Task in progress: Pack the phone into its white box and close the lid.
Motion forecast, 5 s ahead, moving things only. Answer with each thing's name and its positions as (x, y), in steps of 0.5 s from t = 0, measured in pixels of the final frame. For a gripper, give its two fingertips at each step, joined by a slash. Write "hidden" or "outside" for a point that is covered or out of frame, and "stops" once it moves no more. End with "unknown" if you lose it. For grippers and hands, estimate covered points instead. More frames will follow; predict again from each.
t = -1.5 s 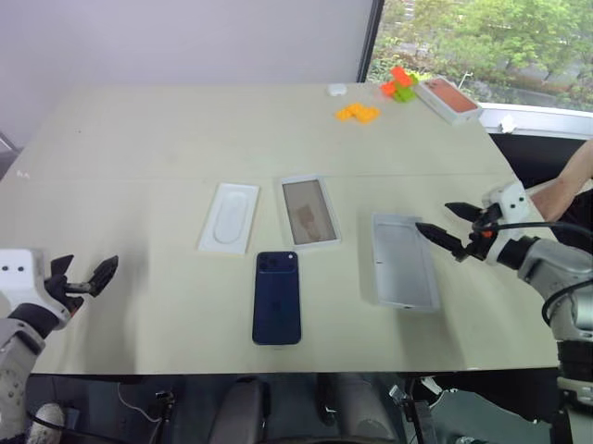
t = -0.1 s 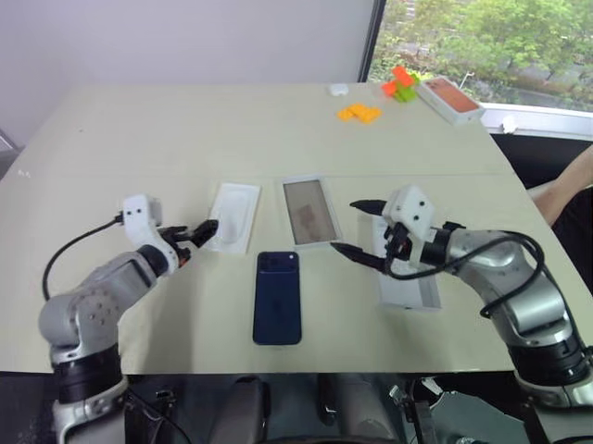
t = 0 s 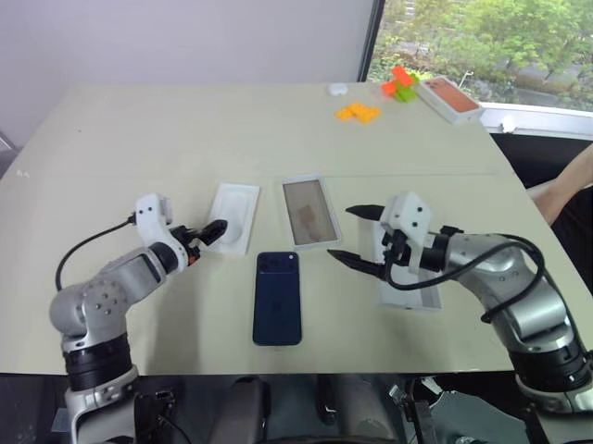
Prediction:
white insert tray: (230, 218) (229, 209) (229, 199) (243, 190) (273, 194) (304, 198) (308, 202) (317, 205) stops
left gripper: (227, 221)/(222, 230) (222, 214)/(218, 221) (216, 207)/(214, 213) (229, 199)/(227, 203) (265, 203)/(261, 205) (300, 207)/(296, 207) (304, 209)/(299, 209) (310, 208)/(303, 211) (306, 202)/(303, 212) (297, 201)/(295, 208) (288, 200)/(286, 204)
right gripper: (327, 251)/(346, 210) (322, 256)/(340, 213) (317, 261)/(334, 217) (322, 259)/(339, 214) (337, 250)/(356, 209) (352, 241)/(373, 203) (352, 241)/(373, 203) (352, 242)/(373, 203) (352, 242)/(373, 204) (349, 242)/(371, 204) (347, 242)/(369, 204)

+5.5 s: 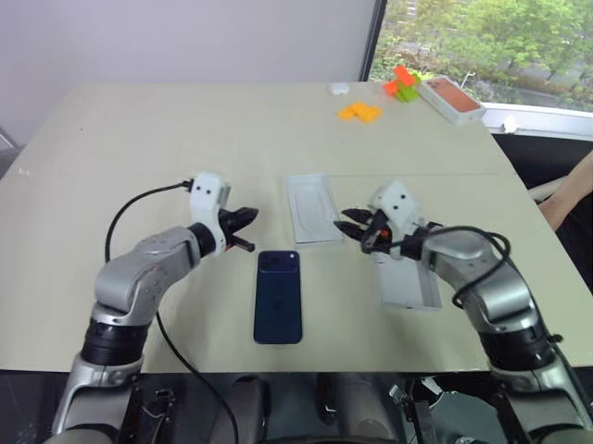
dark blue phone: (278, 298) (278, 298) (278, 298) (278, 298) (278, 298) (278, 298) (278, 298) (276, 296) (275, 292) (263, 297) (260, 300)
left gripper: (258, 211)/(256, 214) (245, 252)/(243, 254) (244, 262)/(243, 265) (242, 264)/(241, 266) (238, 277)/(234, 282) (245, 301)/(238, 309) (262, 293)/(254, 301) (271, 287)/(261, 297) (271, 285)/(263, 294) (280, 284)/(270, 295) (279, 288)/(270, 297)
right gripper: (334, 223)/(341, 212) (311, 217)/(313, 215) (313, 228)/(315, 226) (306, 220)/(308, 217) (310, 242)/(311, 238) (309, 277)/(310, 273) (300, 285)/(302, 282) (296, 285)/(298, 282) (294, 279)/(296, 277) (284, 289)/(286, 286) (281, 289)/(283, 286)

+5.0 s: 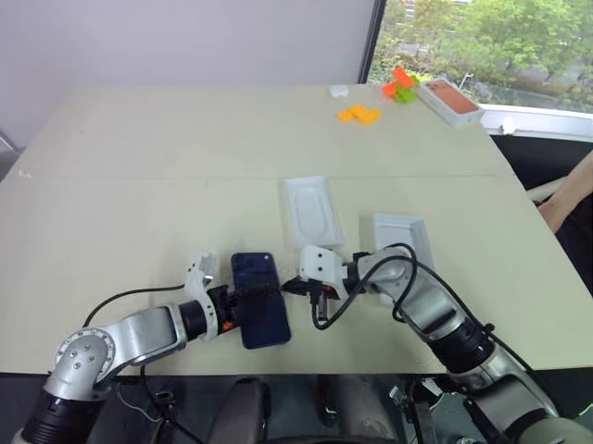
dark blue phone: (260, 300) (264, 298) (251, 230) (312, 193) (319, 203) (322, 207) (323, 209) (322, 211) (320, 212) stops
white box lid with blue phone picture: (407, 261) (407, 261) (418, 265) (418, 265) (418, 265) (418, 265) (417, 265) (416, 263) (414, 262) (408, 261) (408, 261)
left gripper: (279, 288)/(270, 297) (270, 296)/(264, 302) (258, 229)/(253, 235) (314, 194)/(309, 199) (321, 202)/(315, 206) (324, 205)/(319, 209) (321, 199)/(312, 205) (316, 190)/(304, 199) (281, 185)/(269, 195) (235, 196)/(232, 203) (237, 201)/(234, 207)
right gripper: (281, 289)/(283, 286) (292, 285)/(294, 282) (335, 251)/(337, 248) (349, 244)/(351, 241) (354, 245)/(356, 243) (356, 245)/(358, 243) (356, 245)/(358, 243) (356, 245)/(358, 243) (355, 244)/(357, 242) (354, 238)/(356, 235) (353, 231)/(356, 226)

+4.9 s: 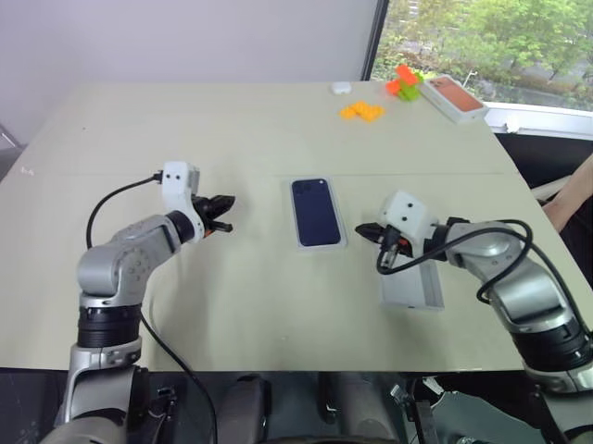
white box base: (316, 214) (316, 214) (316, 214) (316, 214) (321, 215) (326, 231) (327, 254) (328, 277) stops
dark blue phone: (316, 212) (316, 212) (316, 212) (316, 212) (321, 213) (325, 230) (326, 253) (327, 277) stops
left gripper: (234, 198)/(232, 203) (248, 216)/(246, 220) (257, 237)/(255, 240) (255, 247)/(253, 250) (256, 246)/(254, 249) (255, 244)/(253, 247) (255, 245)/(253, 248) (256, 247)/(254, 250) (263, 263)/(261, 265) (274, 287)/(273, 290) (282, 302)/(281, 304)
right gripper: (355, 229)/(357, 227) (346, 238)/(351, 226) (339, 253)/(343, 233) (336, 261)/(338, 239) (335, 250)/(338, 245) (340, 271)/(343, 266) (346, 297)/(347, 292) (351, 323)/(352, 317) (356, 312)/(364, 299) (362, 278)/(381, 265) (364, 259)/(389, 249)

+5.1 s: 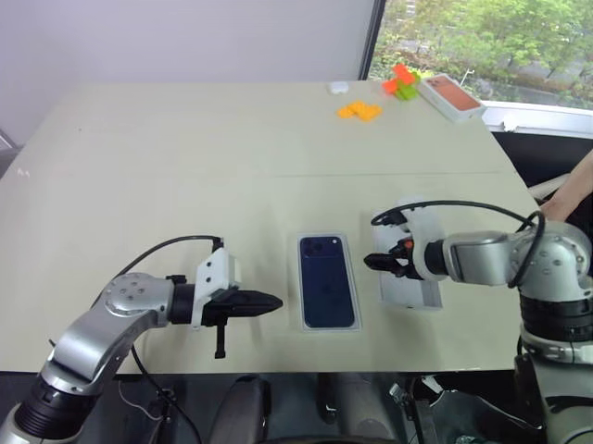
white box lid with blue phone picture: (408, 261) (396, 244) (293, 207) (283, 233) (290, 250) (298, 263) (308, 273) (306, 272) (311, 273) (326, 276) (330, 279)
left gripper: (283, 302)/(282, 304) (278, 291)/(277, 294) (232, 245)/(230, 248) (248, 245)/(246, 248) (270, 247)/(268, 250) (290, 251)/(289, 253) (297, 248)/(295, 251) (249, 223)/(247, 226) (268, 262)/(266, 265) (291, 281)/(290, 284) (297, 287)/(296, 290)
right gripper: (363, 260)/(387, 252) (368, 247)/(376, 246) (286, 207)/(296, 214) (286, 224)/(295, 230) (305, 231)/(311, 237) (325, 239)/(330, 245) (350, 235)/(368, 227) (361, 238)/(377, 226) (360, 261)/(361, 257) (356, 269)/(357, 266) (356, 273)/(357, 270)

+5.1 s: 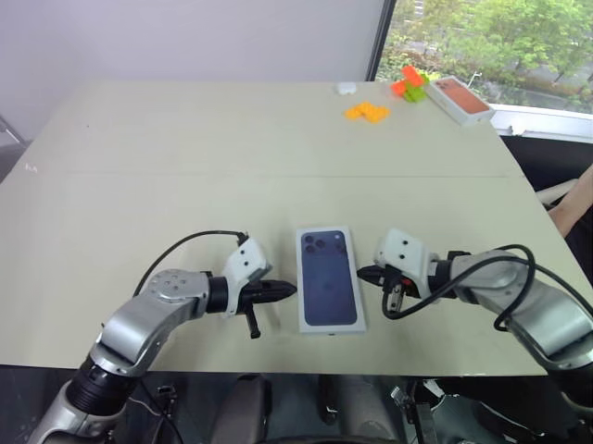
left gripper: (297, 288)/(296, 290) (299, 285)/(298, 287) (296, 275)/(295, 278) (296, 271)/(294, 273) (297, 271)/(295, 273) (302, 275)/(300, 278) (305, 269)/(304, 272) (307, 272)/(307, 275) (307, 271)/(306, 274) (307, 265)/(306, 268) (309, 245)/(308, 248)
right gripper: (357, 274)/(358, 271) (362, 271)/(363, 268) (370, 269)/(371, 266) (354, 290)/(355, 287) (357, 286)/(358, 283) (363, 268)/(364, 265) stops

